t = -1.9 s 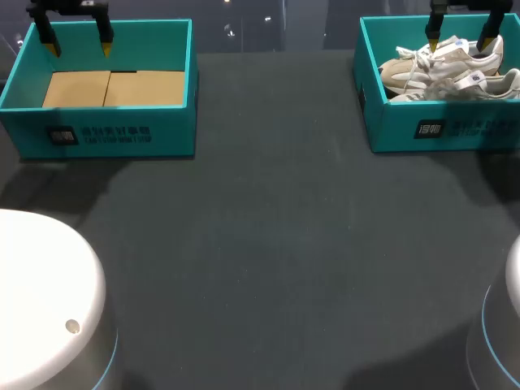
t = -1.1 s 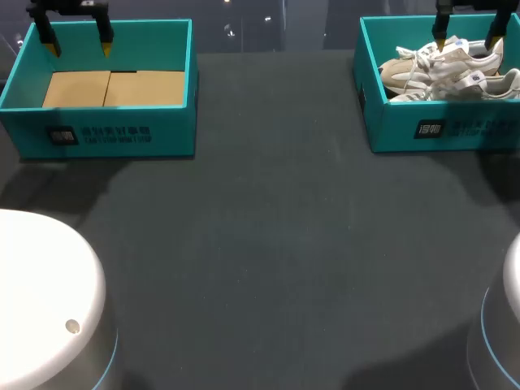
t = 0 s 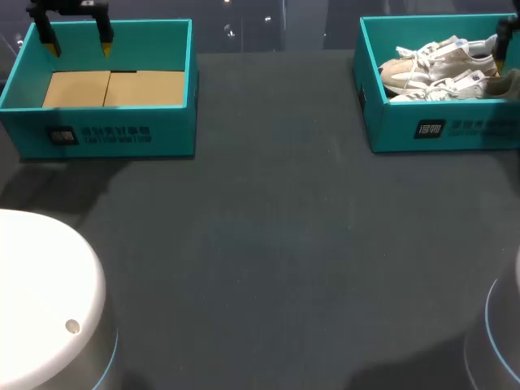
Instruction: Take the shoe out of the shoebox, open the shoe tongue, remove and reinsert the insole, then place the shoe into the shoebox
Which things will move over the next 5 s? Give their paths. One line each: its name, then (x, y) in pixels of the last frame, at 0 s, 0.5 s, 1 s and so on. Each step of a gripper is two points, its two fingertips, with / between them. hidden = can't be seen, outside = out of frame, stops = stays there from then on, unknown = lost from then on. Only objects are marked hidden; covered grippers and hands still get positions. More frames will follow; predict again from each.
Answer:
white sneaker: (460, 94) (460, 94) (460, 94) (460, 94) (462, 94) (463, 84) (463, 60) (461, 37) (437, 55) (408, 84) (374, 122)
robot's right gripper: (499, 73)/outside (496, 84)/outside (496, 93)/outside (495, 101)/outside (511, 100)/(518, 99) outside outside outside outside (506, 63)/(513, 63) (457, 119)/(464, 119)

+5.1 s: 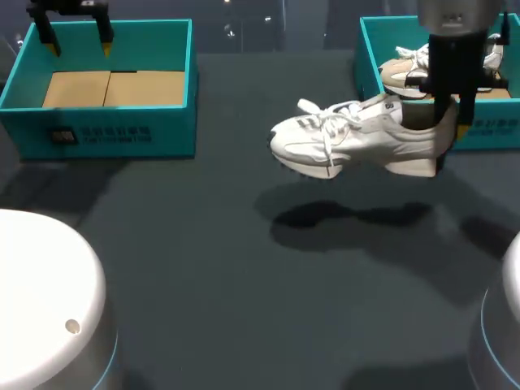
white sneaker: (364, 136) (342, 183) (324, 212) (306, 236) (298, 251) (294, 255) (293, 260) stops
black and blue insole: hidden hidden (325, 218) (306, 242) (299, 256) (295, 260) (295, 265) stops
robot's right gripper: (448, 135)/(455, 136) (433, 164)/(439, 165) (402, 206)/(408, 206) (385, 227)/(391, 227) (375, 240)/(380, 241) (370, 243)/(375, 243) (370, 243)/(375, 243) (355, 243)/(380, 244) (349, 224)/(398, 220) (382, 217)/(422, 207) (417, 217)/(437, 207)

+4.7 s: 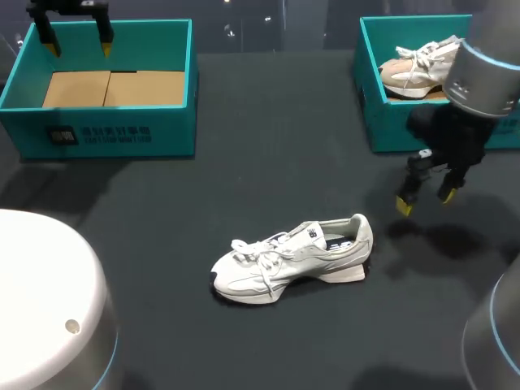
robot's right gripper: (402, 214)/(436, 203) (429, 224)/(437, 213) (433, 236)/(419, 214) (439, 244)/(419, 214) (449, 254)/(426, 215) (450, 250)/(430, 211) (420, 261)/(408, 222) (408, 262)/(400, 224) (384, 267)/(375, 229) (368, 271)/(358, 234) (352, 276)/(340, 239)

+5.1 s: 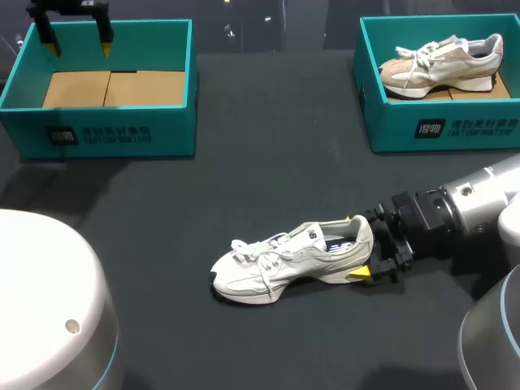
black and blue insole: (294, 264) (294, 264) (293, 264) (295, 259) (297, 254) stops
robot's left gripper: (62, 55)/(105, 55) (62, 55)/(105, 55) (62, 55)/(105, 55) (62, 55)/(105, 55) (62, 55)/(105, 55) (96, 67)/(142, 64) (149, 105)/(198, 103) (154, 113)/(203, 109) (216, 158)/(266, 157) (247, 171)/(296, 166) (270, 190)/(318, 184)
robot's right gripper: (349, 276)/(337, 240) (344, 274)/(332, 236) (338, 272)/(327, 240) (338, 266)/(333, 233) stops

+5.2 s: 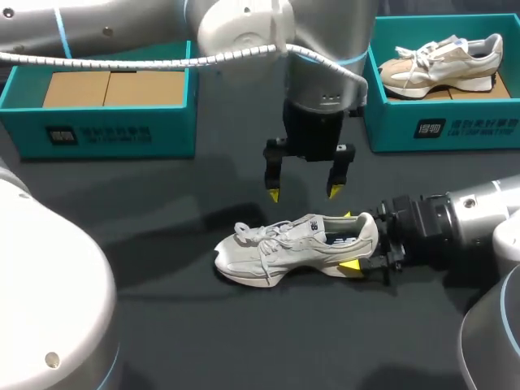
robot's left gripper: (279, 198)/(327, 195) (290, 212)/(336, 212) (290, 227)/(329, 230) (298, 233)/(316, 236) (300, 226)/(302, 227) (268, 232)/(270, 232) (245, 245)/(248, 245) (222, 241)/(255, 243) (248, 207)/(284, 210) (283, 196)/(289, 198) (299, 209)/(299, 209)

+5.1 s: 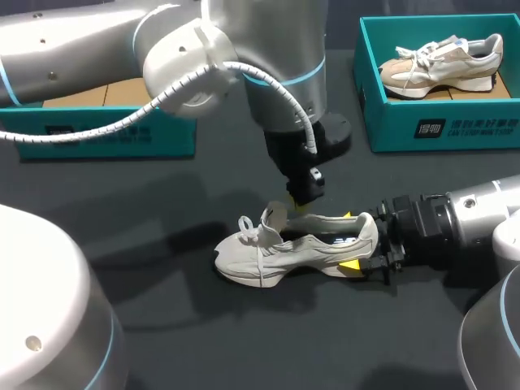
black and blue insole: (297, 253) (297, 253) (297, 253) (297, 253) (297, 253) (298, 254) (299, 254) (299, 254) (299, 249) (299, 240) (300, 236)
robot's left gripper: (302, 209)/(303, 210) (318, 216)/(318, 216) (329, 225)/(329, 225) (329, 233)/(329, 233) (322, 246)/(322, 246) (312, 259)/(312, 259) (310, 253)/(308, 266) (310, 254)/(310, 257) (310, 249)/(310, 250) (298, 235)/(299, 237) (301, 229)/(302, 230)

